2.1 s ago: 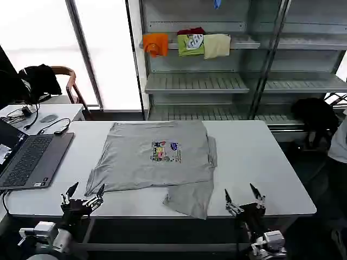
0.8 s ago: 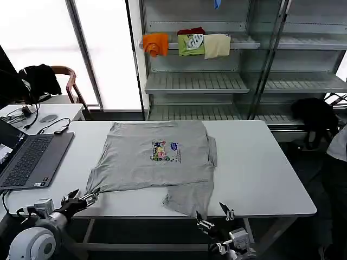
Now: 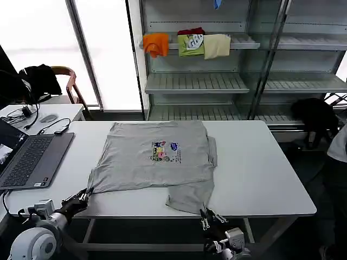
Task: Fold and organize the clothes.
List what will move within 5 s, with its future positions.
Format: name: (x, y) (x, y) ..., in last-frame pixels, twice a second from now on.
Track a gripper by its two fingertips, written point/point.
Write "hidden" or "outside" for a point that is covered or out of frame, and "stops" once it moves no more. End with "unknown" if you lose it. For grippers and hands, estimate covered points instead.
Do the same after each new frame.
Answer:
gray printed shirt: (161, 161) (161, 161) (161, 158) (159, 153) (158, 148) (157, 145) stops
robot's left gripper: (91, 190)/(91, 190) (91, 181)/(91, 181) (93, 163)/(93, 163) (97, 150)/(97, 150) (103, 142)/(103, 142) (102, 139)/(102, 139) (101, 147)/(101, 147) (103, 153)/(103, 153) (95, 155)/(112, 155) (89, 153)/(106, 154) (86, 152)/(104, 153)
robot's right gripper: (203, 208)/(203, 208) (204, 198)/(204, 198) (207, 179)/(207, 179) (206, 157)/(206, 157) (206, 139)/(206, 139) (206, 134)/(206, 134) (211, 141)/(211, 141) (215, 151)/(215, 151) (208, 160)/(223, 153) (212, 161)/(228, 155) (222, 158)/(239, 151)

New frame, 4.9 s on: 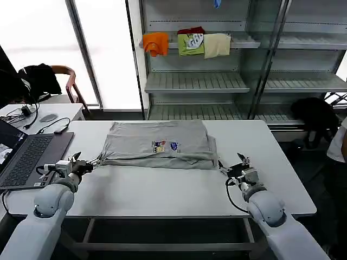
gray printed shirt: (158, 145) (158, 145) (158, 145) (158, 145) (158, 145) (159, 149) (159, 160) (159, 172) (160, 178) stops
robot's left gripper: (85, 153)/(103, 154) (89, 155)/(106, 154) (94, 161)/(109, 159) (104, 163)/(105, 163) (102, 161)/(102, 161) (94, 165)/(94, 165) (87, 192)/(87, 191) (67, 209)/(90, 204) (60, 202)/(85, 196) (76, 169)/(100, 166) (92, 151)/(111, 151)
robot's right gripper: (222, 158)/(238, 151) (211, 160)/(227, 153) (199, 165)/(215, 159) (204, 163)/(204, 163) (207, 163)/(207, 163) (212, 166)/(212, 166) (217, 183)/(217, 183) (211, 205)/(230, 198) (220, 207)/(240, 201) (221, 173)/(243, 167) (194, 136)/(211, 131)

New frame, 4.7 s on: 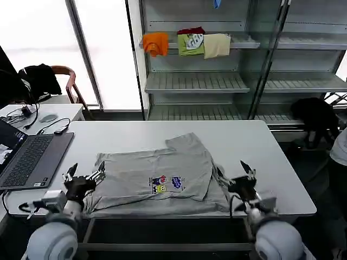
gray printed shirt: (160, 181) (160, 181) (160, 181) (160, 181) (160, 181) (159, 177) (158, 174) (157, 172) (157, 176) (157, 181) (158, 184)
robot's left gripper: (85, 159)/(106, 157) (94, 149)/(112, 149) (91, 149)/(108, 149) (89, 153)/(105, 153) (98, 156)/(99, 156) (101, 154)/(102, 154) (100, 145)/(100, 145) (96, 146)/(96, 146) (101, 154)/(101, 154) (95, 162)/(95, 162) (97, 172)/(97, 172)
robot's right gripper: (210, 155)/(230, 150) (189, 132)/(204, 127) (185, 131)/(198, 126) (187, 137)/(199, 131) (192, 139)/(192, 139) (192, 140)/(192, 140) (193, 127)/(193, 127) (192, 126)/(192, 126) (195, 138)/(195, 138) (206, 149)/(206, 149) (210, 160)/(210, 160)

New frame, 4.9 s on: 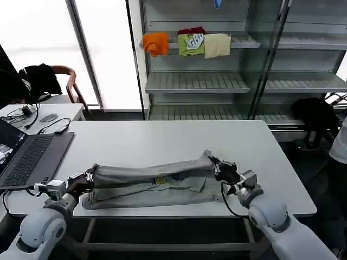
gray printed shirt: (157, 184) (160, 185) (163, 186) (164, 186) (164, 186) (164, 186) (160, 186) (143, 184) (125, 182) (121, 180) (136, 181)
robot's left gripper: (96, 169)/(97, 169) (97, 178)/(97, 178) (85, 181)/(105, 184) (75, 176)/(97, 179) (84, 178)/(105, 176) (84, 188)/(103, 183) (98, 188)/(99, 188) (100, 183)/(100, 183) (67, 167)/(67, 167) (71, 148)/(71, 148) (131, 156)/(131, 156)
robot's right gripper: (209, 158)/(209, 158) (212, 169)/(212, 169) (211, 174)/(230, 171) (225, 164)/(245, 162) (244, 160)/(265, 159) (258, 158)/(281, 158) (266, 156)/(289, 156) (267, 155)/(291, 155) (265, 154)/(288, 154) (263, 152)/(286, 152) (262, 153)/(285, 152)

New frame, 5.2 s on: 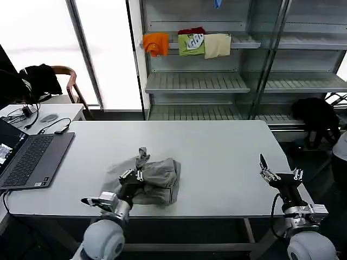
gray printed shirt: (142, 181) (144, 183) (144, 183) (144, 183) (144, 183) (144, 183) (140, 181) (123, 175) (105, 168) (85, 157) (97, 159)
robot's left gripper: (146, 162)/(147, 162) (156, 167)/(175, 171) (170, 167)/(190, 174) (136, 164)/(155, 168) (107, 173)/(125, 174) (106, 177)/(124, 176) (118, 178)/(124, 177) (124, 180)/(124, 180) (112, 169)/(112, 169) (66, 134)/(66, 134) (117, 154)/(117, 154)
robot's right gripper: (262, 153)/(285, 153) (260, 153)/(283, 153) (257, 152)/(280, 152) (257, 152)/(280, 151) (256, 152)/(279, 152) (254, 153)/(277, 152) (253, 154)/(276, 153) (253, 153)/(276, 152) stops

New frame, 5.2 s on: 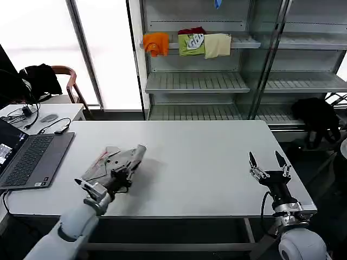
gray printed shirt: (113, 166) (126, 169) (128, 171) (128, 171) (128, 171) (128, 171) (129, 170) (133, 169) (148, 166) (163, 165) (169, 165)
robot's left gripper: (134, 159)/(143, 165) (154, 154)/(171, 164) (138, 133)/(158, 142) (116, 139)/(138, 147) (114, 142)/(135, 149) (113, 143)/(134, 150) (113, 144)/(134, 151) (114, 145)/(135, 152) (116, 146)/(136, 153) (119, 147)/(139, 154) (118, 149)/(139, 156)
robot's right gripper: (251, 151)/(274, 150) (245, 151)/(268, 149) (222, 152)/(242, 149) (170, 165)/(188, 163) (147, 172)/(163, 170) (145, 175)/(158, 174) (157, 172)/(157, 172) (158, 166)/(158, 166) (175, 159)/(175, 159) (188, 159)/(204, 160) (217, 155)/(235, 155)

